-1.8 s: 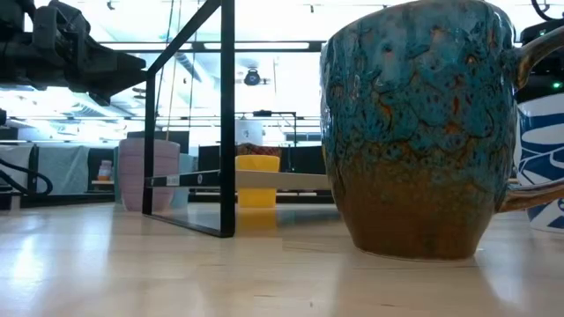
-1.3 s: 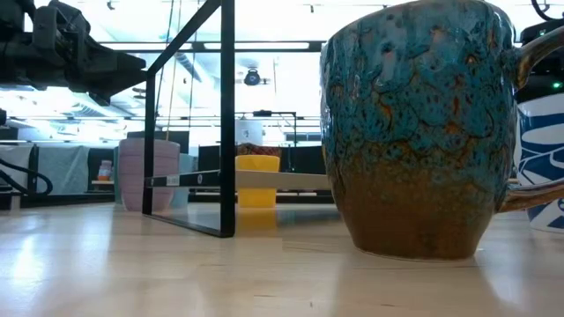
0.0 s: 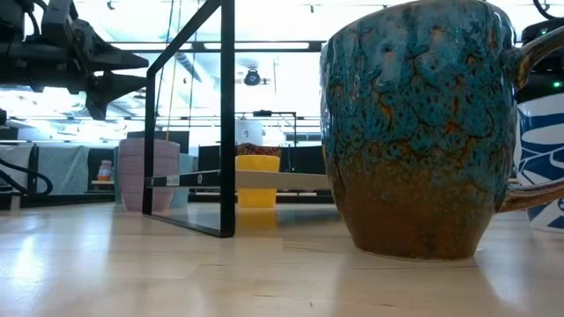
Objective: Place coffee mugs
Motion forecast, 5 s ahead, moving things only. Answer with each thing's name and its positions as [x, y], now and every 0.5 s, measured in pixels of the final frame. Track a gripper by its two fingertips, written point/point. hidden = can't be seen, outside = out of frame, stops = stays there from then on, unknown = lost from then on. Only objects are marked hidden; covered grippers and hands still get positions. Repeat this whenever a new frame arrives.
blue and white patterned mug: [552, 163] [552, 163] [552, 163] [552, 163] [552, 163] [552, 163] [552, 163] [552, 163] [552, 163] [543, 156] [529, 144]
robot's left gripper: [152, 81]/[149, 65] [151, 66]/[147, 49] [147, 42]/[139, 22] [148, 43]/[140, 24] [145, 41]/[141, 22] [145, 41]/[141, 23] [145, 38]/[140, 20] [145, 43]/[140, 26] stops
robot's right gripper: [423, 85]/[425, 98] [423, 72]/[421, 87] [407, 49]/[407, 63] [403, 36]/[405, 48] [387, 29]/[388, 41] [459, 31]/[456, 47] [539, 52]/[537, 68] outside outside outside [515, 82]/[511, 83]

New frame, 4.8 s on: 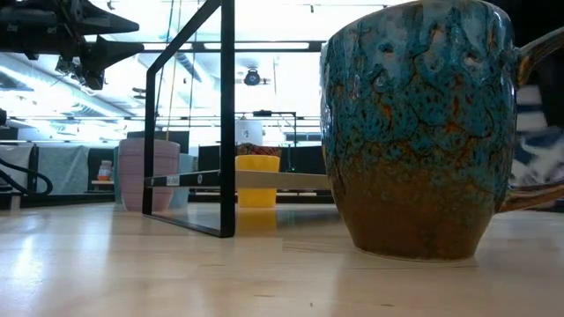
robot's left gripper: [145, 46]/[140, 28] [145, 48]/[142, 32] [145, 48]/[142, 32] [145, 48]/[142, 32] [145, 45]/[140, 27] [147, 49]/[144, 32] [169, 65]/[172, 58] [210, 105]/[212, 100] [229, 118]/[228, 118] [248, 140]/[240, 144] [256, 165]/[248, 169]
robot's right gripper: [557, 116]/[552, 116] [462, 84]/[459, 85] [428, 112]/[425, 113] [431, 121]/[428, 122] [427, 124]/[423, 125] [427, 118]/[418, 121] [407, 79]/[400, 84] [387, 23]/[384, 30] [391, 40]/[387, 46] [397, 53]/[391, 59] [405, 54]/[398, 60]

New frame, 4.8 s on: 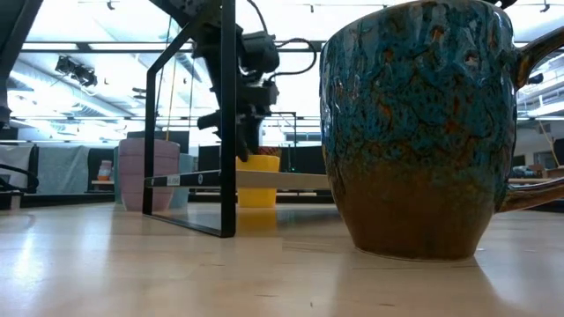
yellow mug: [256, 181] [259, 181] [269, 147] [293, 148] [318, 149] [342, 151] hidden hidden hidden hidden hidden
robot's left gripper: [257, 154]/[248, 160] [256, 168]/[254, 169] [276, 132]/[276, 132] [314, 87]/[314, 87] [342, 113]/[342, 113] [349, 129]/[349, 129] [348, 135]/[349, 135] [353, 130]/[355, 130] [328, 85]/[330, 83] [239, 98]/[241, 96] [185, 137]/[189, 137]
robot's right gripper: [403, 55]/[396, 61] [404, 53]/[397, 59] [404, 30]/[399, 41] [414, 24]/[409, 35] [415, 29]/[409, 39] [424, 35]/[417, 45] [428, 29]/[420, 39] [427, 30]/[420, 40] [426, 33]/[419, 42] [439, 40]/[430, 49] [435, 27]/[426, 37]

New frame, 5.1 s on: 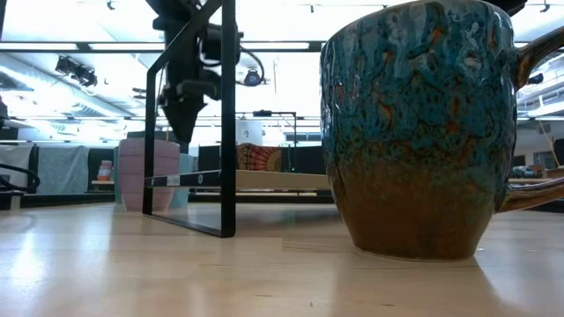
light blue mug: [173, 181] [187, 174] [201, 166] [228, 159] [272, 150] [308, 144] [310, 145] stops
robot's left gripper: [182, 143]/[188, 142] [180, 162]/[187, 162] [197, 161]/[197, 161] [238, 120]/[238, 120] [294, 100]/[294, 100] [315, 119]/[315, 119] [321, 124]/[322, 124] [310, 89]/[312, 87] [212, 93]/[214, 90] [136, 113]/[138, 111] [112, 115]/[108, 111]

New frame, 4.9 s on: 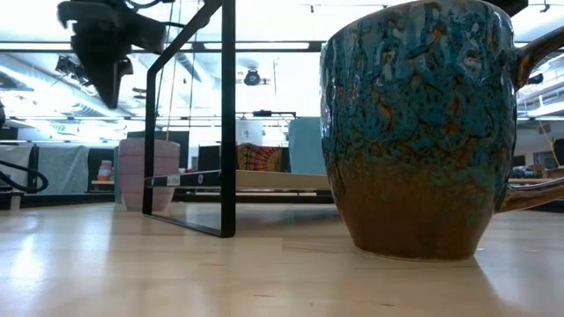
pink ribbed mug: [149, 174] [149, 174] [149, 174] [168, 148] [187, 122] [227, 111] [260, 132] [264, 135] stops
robot's left gripper: [114, 108]/[112, 104] [134, 117]/[122, 117] [143, 142]/[131, 146] [137, 150]/[136, 151] [161, 111]/[161, 111] [221, 82]/[221, 82] [249, 104]/[249, 104] [256, 103]/[256, 103] [255, 114]/[254, 113] [264, 113]/[259, 112] [257, 77]/[249, 71]
robot's right gripper: [438, 21]/[427, 32] [438, 22]/[428, 33] [438, 22]/[428, 32] [440, 20]/[429, 32] [440, 19]/[429, 31] [439, 19]/[428, 31] [439, 20]/[429, 32] [439, 20]/[429, 31] [439, 19]/[428, 31] [440, 20]/[429, 32] [449, 25]/[437, 38]

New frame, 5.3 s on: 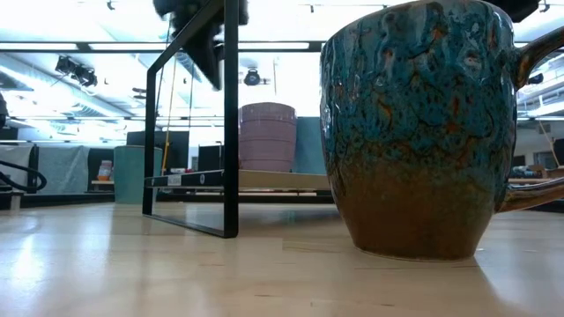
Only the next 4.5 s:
teal green mug: [138, 176] [138, 176] [138, 176] [139, 175] [164, 144] [182, 114] [188, 112] [194, 115] [199, 116] [203, 122]
robot's left gripper: [221, 87]/[216, 81] [166, 127]/[168, 127] [146, 143]/[151, 146] [143, 166]/[145, 167] [163, 132]/[163, 132] [187, 90]/[187, 89] [200, 79]/[200, 78] [208, 88]/[209, 87] [211, 86]/[213, 83] [212, 85]/[217, 75]

